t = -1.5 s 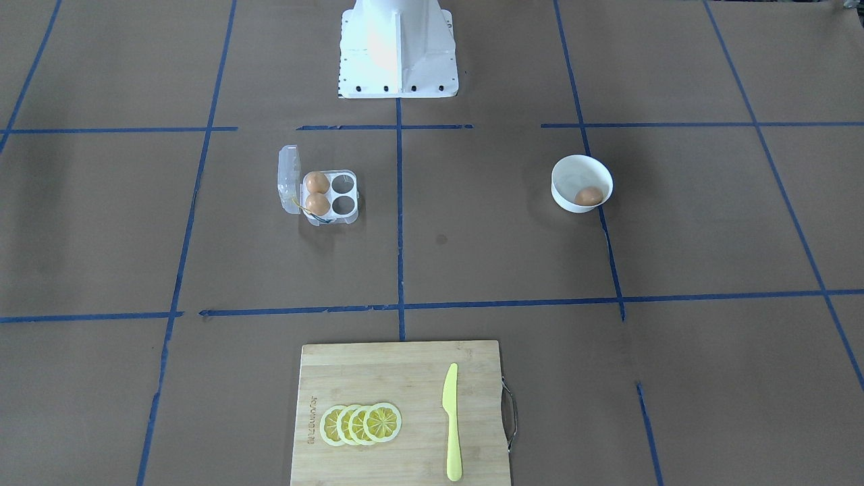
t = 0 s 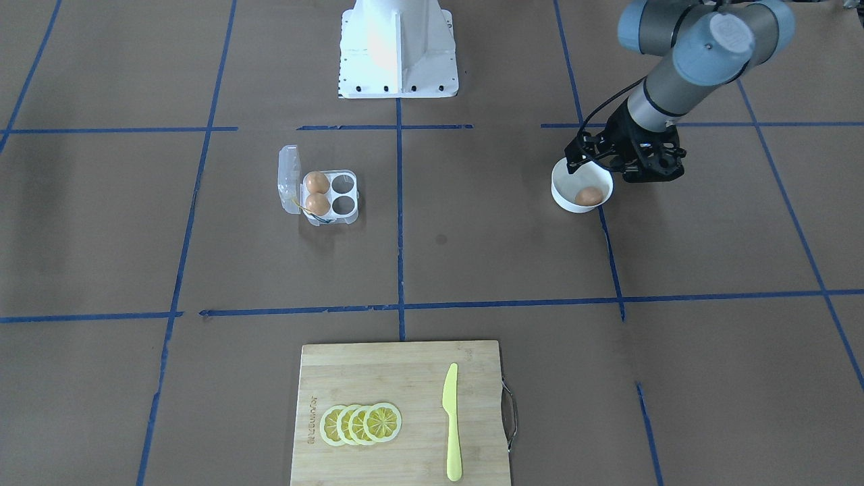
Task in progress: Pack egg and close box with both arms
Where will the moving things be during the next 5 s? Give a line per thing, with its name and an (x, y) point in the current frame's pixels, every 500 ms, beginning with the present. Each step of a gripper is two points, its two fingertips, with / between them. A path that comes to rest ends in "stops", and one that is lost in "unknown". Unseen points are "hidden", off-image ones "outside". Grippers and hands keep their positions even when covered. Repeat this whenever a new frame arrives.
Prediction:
brown egg: (589, 196) (589, 196) (589, 196) (589, 196) (589, 196) (590, 196) (593, 198) (595, 199) (598, 201) (602, 201) (606, 201)
robot's left gripper: (604, 169)/(565, 172) (597, 178)/(563, 182) (598, 182)/(566, 186) (599, 184)/(567, 188) (601, 186)/(569, 191) (601, 187)/(570, 192) (600, 190)/(570, 195) (603, 194)/(574, 199) (606, 199)/(579, 204) (604, 197)/(577, 201) (611, 193)/(583, 197)

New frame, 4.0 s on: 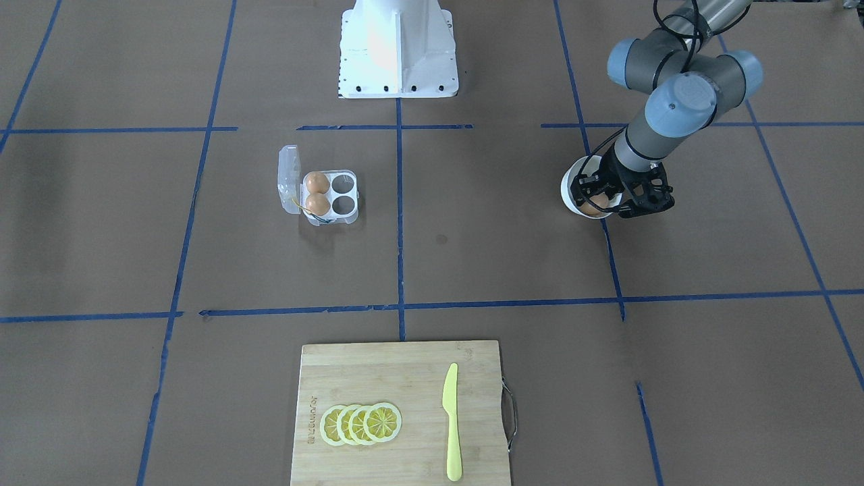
brown egg: (598, 201) (602, 201) (606, 201) (569, 195) (493, 182) (417, 169) (360, 163) (337, 165) (335, 166) (338, 172) (340, 178)
robot's left gripper: (606, 199)/(579, 204) (604, 196)/(577, 201) (612, 193)/(584, 197) (612, 197)/(583, 200) (536, 196)/(506, 194) (439, 177)/(408, 169) (368, 162)/(338, 150) (352, 168)/(322, 156) (351, 171)/(322, 158) (361, 176)/(318, 159) (370, 182)/(324, 163)

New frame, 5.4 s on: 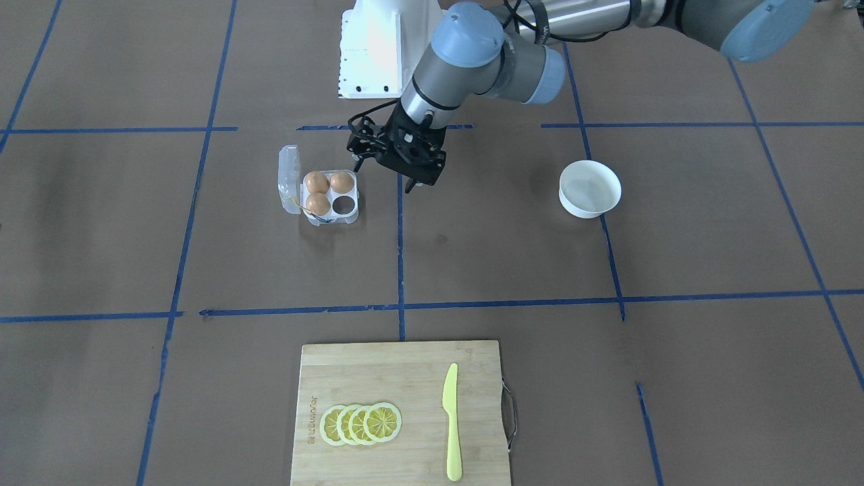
robot's left gripper: (422, 200)/(376, 180) (525, 246)/(475, 226) (620, 269)/(568, 245) (634, 268)/(581, 244) (689, 257)/(635, 234) (834, 239)/(775, 215) outside/(850, 214) outside outside outside outside
robot's right gripper: (14, 238)/outside (148, 217)/(102, 219) (251, 184)/(209, 186) (333, 171)/(288, 171) (278, 190)/(230, 185) (96, 226)/(38, 225) outside outside outside outside outside

